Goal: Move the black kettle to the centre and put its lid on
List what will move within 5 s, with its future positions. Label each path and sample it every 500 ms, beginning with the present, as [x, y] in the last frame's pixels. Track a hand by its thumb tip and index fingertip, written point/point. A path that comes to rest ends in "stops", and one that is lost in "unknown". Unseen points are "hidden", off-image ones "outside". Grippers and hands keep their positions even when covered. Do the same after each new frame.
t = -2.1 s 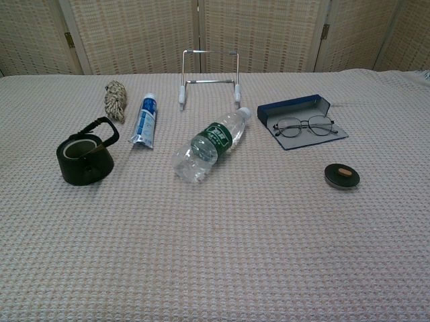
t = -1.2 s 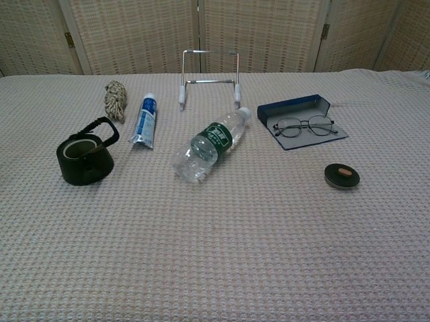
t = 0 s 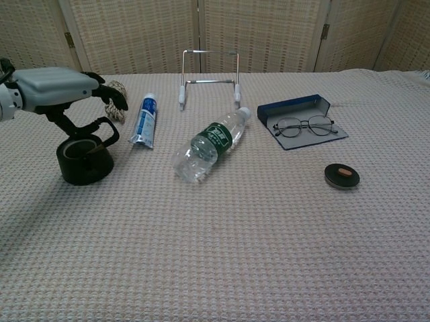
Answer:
black kettle: [86, 156] [86, 156] [84, 157] [90, 156] [108, 143] [128, 151] [185, 187] [230, 200] [240, 195] [235, 190] [236, 191]
left robot hand: [98, 125]/[126, 109] [105, 135]/[121, 131] [109, 135]/[113, 134] [103, 122]/[110, 119] [93, 106]/[103, 102] [117, 108]/[128, 103] [184, 139]/[198, 133] [240, 155]/[251, 150] [250, 155]/[258, 151] [232, 157]/[257, 130] [194, 149]/[238, 89]

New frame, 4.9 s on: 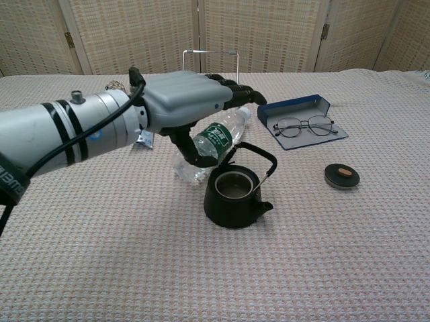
black lid with wooden knob: [342, 176] [342, 176] [342, 176] [342, 176] [342, 176] [342, 176] [343, 178] [333, 170] [314, 149] [251, 158] [235, 172]
left robot hand: [217, 162]/[265, 103] [99, 96]/[128, 30] outside outside outside outside outside outside outside outside outside
right robot hand: outside outside outside [392, 171]/[347, 113] [365, 188]/[327, 143] [353, 192]/[325, 161] [349, 191]/[327, 167] [340, 183]/[317, 158] [321, 165]/[296, 136] [260, 174]/[232, 146] [245, 187]/[218, 161]

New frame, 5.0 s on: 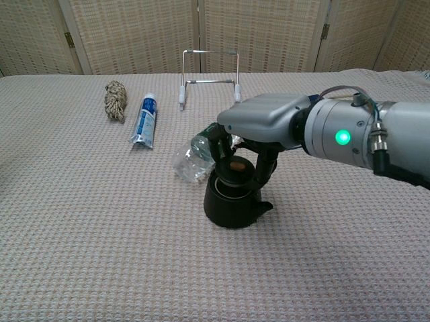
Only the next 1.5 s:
black lid with wooden knob: [235, 172] [235, 177] [234, 182] [234, 182]
right robot hand: [245, 187]/[218, 161] [249, 189]/[216, 161] [289, 169]/[255, 133] [345, 140]/[314, 100]

